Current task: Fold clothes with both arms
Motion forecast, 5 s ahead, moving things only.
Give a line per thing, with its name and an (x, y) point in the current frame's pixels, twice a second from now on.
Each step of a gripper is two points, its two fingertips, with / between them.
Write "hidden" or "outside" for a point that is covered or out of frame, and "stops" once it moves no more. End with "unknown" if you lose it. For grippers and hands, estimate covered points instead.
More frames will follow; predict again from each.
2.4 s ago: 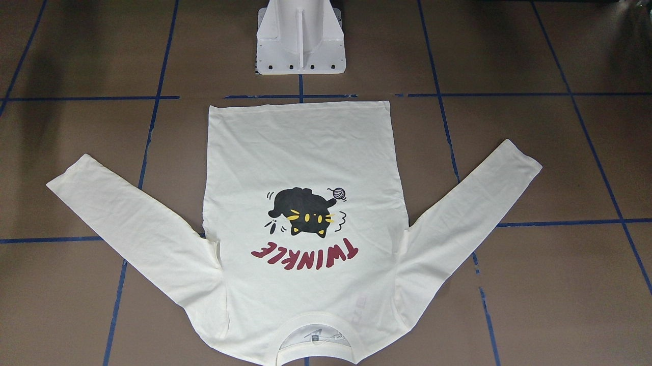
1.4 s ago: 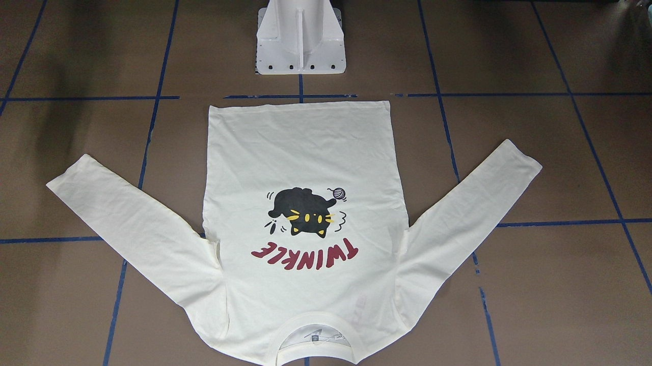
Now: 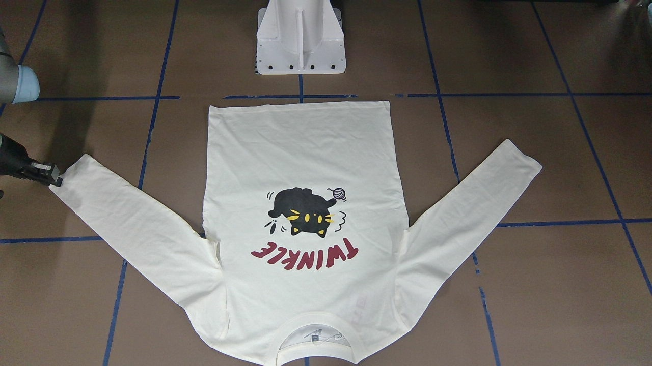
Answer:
white long-sleeved shirt: (301, 235) (301, 235) (301, 235) (301, 235) (305, 236) (320, 237) (328, 236) stops
robot's left gripper: outside outside outside outside outside outside outside outside (616, 158)/(578, 148) (559, 160)/(530, 156) (557, 168)/(530, 166)
robot's right gripper: (62, 185)/(51, 185) (61, 187)/(50, 186) (61, 190)/(41, 188) (55, 190)/(54, 190) (110, 191)/(110, 191) (255, 207)/(255, 207) (396, 194)/(396, 194) (432, 199)/(411, 199) (361, 220)/(321, 215) (209, 211)/(172, 208) (167, 197)/(131, 196)

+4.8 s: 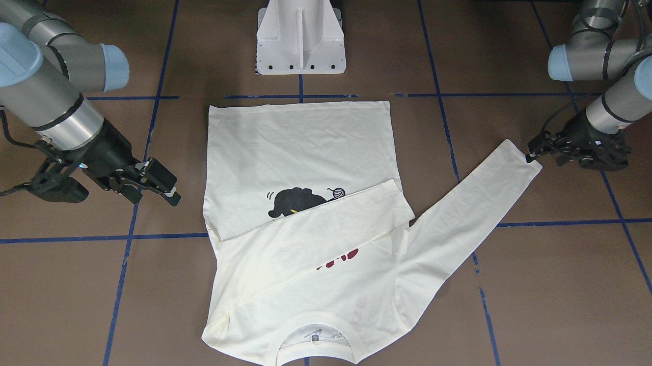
white long-sleeved shirt: (330, 236) (330, 236) (330, 236) (330, 236) (329, 236) (322, 235) (315, 235) (308, 234) stops
robot's left gripper: (557, 166)/(528, 163) (551, 168)/(526, 166) (545, 168)/(523, 166) (544, 167)/(526, 166) (522, 163)/(521, 163) (442, 154)/(441, 153) (270, 174)/(269, 174) (222, 191)/(210, 189) (274, 199)/(245, 196) (364, 144)/(340, 139) (384, 133)/(360, 128)
robot's right gripper: (172, 202)/(137, 200) (167, 193)/(132, 193) (169, 188)/(134, 189) (170, 183)/(136, 183) (168, 178)/(134, 179) (131, 175)/(98, 175) (87, 174)/(52, 175) (82, 166)/(48, 168) (132, 154)/(99, 157) (229, 126)/(202, 126) (237, 116)/(213, 112)

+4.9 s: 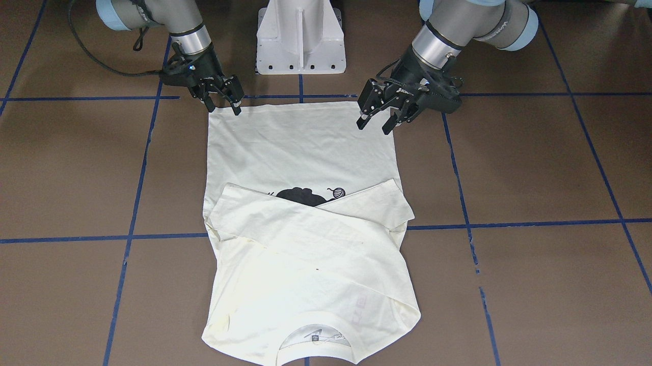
robot's left gripper: (384, 134)/(360, 128) (384, 134)/(360, 129) (382, 134)/(357, 128) (379, 129)/(354, 124) (369, 106)/(347, 107) (389, 98)/(368, 103) (397, 102)/(378, 108) (396, 103)/(379, 109) (396, 104)/(380, 109) (395, 105)/(381, 109) (386, 106)/(384, 106)
robot's right gripper: (238, 116)/(214, 112) (231, 116)/(210, 111) (225, 115)/(210, 111) (221, 111)/(221, 110) (229, 102)/(228, 102) stops

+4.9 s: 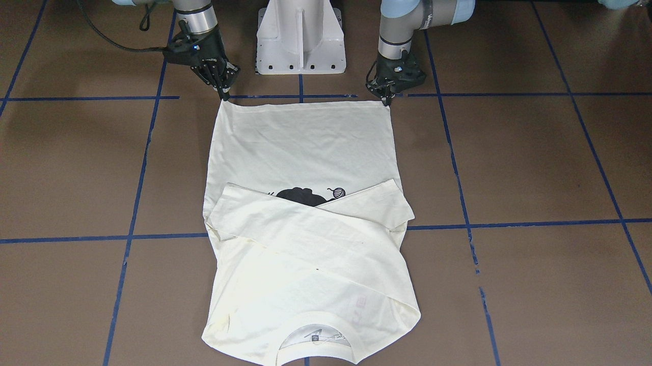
white long-sleeved shirt: (308, 234) (308, 235) (308, 235) (310, 246) (312, 267) (313, 273) stops
robot's left gripper: (388, 105)/(383, 107) (380, 94)/(379, 94) (387, 96)/(387, 96) (407, 181)/(407, 181) (426, 250)/(426, 250) (436, 276)/(435, 276) (445, 279)/(435, 283) (447, 283)/(435, 287) (448, 280)/(433, 284) (455, 278)/(440, 282) (454, 276)/(439, 280)
robot's right gripper: (228, 103)/(227, 102) (229, 100)/(228, 100) (223, 114)/(223, 114) (204, 203)/(203, 203) (200, 285)/(199, 284) (194, 306)/(193, 306) (209, 306)/(205, 304) (209, 287)/(192, 280) (201, 219)/(180, 212) (208, 212)/(189, 201) (214, 220)/(196, 208)

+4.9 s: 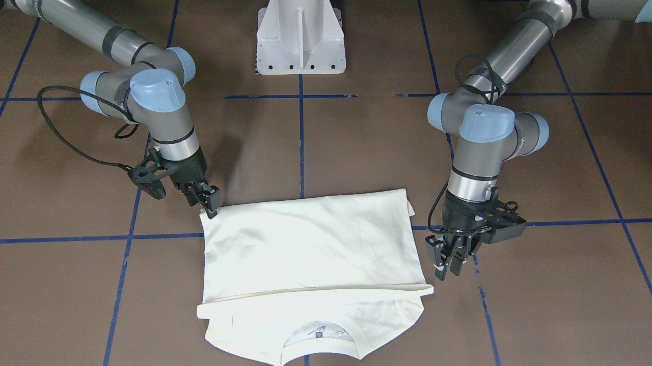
white long-sleeved shirt: (314, 273) (314, 273) (304, 259) (275, 214) (245, 169) (238, 160) (238, 160) (238, 160) (238, 160) (239, 160) (272, 183)
robot's left gripper: (454, 276)/(439, 281) (452, 276)/(438, 280) (450, 276)/(436, 280) (439, 269)/(424, 272) (388, 216)/(371, 217) (357, 166)/(333, 163) (345, 145)/(320, 149) (350, 145)/(327, 153) (350, 149)/(329, 157) (346, 158)/(335, 162) (359, 182)/(357, 182)
robot's right gripper: (213, 218)/(195, 207) (213, 224)/(199, 215) (212, 204)/(211, 204) (199, 106)/(199, 106) (219, 70)/(215, 70) (232, 97)/(209, 95) (216, 148)/(188, 144) (220, 173)/(191, 167) (220, 177)/(191, 170) stops

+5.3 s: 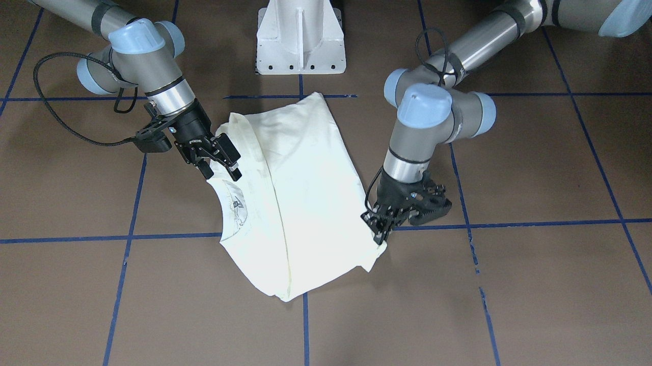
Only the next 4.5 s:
white long-sleeved shirt: (295, 198) (301, 212) (308, 226) (311, 234) stops
robot's left gripper: (380, 237)/(378, 237) (376, 300)/(374, 301) (384, 272)/(366, 276) (409, 234)/(377, 234) (412, 230)/(380, 230) (409, 228)/(377, 229) stops
robot's right gripper: (238, 182)/(212, 180) (250, 179)/(224, 179) (285, 179)/(256, 177) (315, 169)/(280, 168) (302, 161)/(271, 161) (293, 152)/(264, 152) (247, 147)/(218, 150) (262, 146)/(232, 144) (275, 158)/(251, 150) (275, 156)/(254, 147)

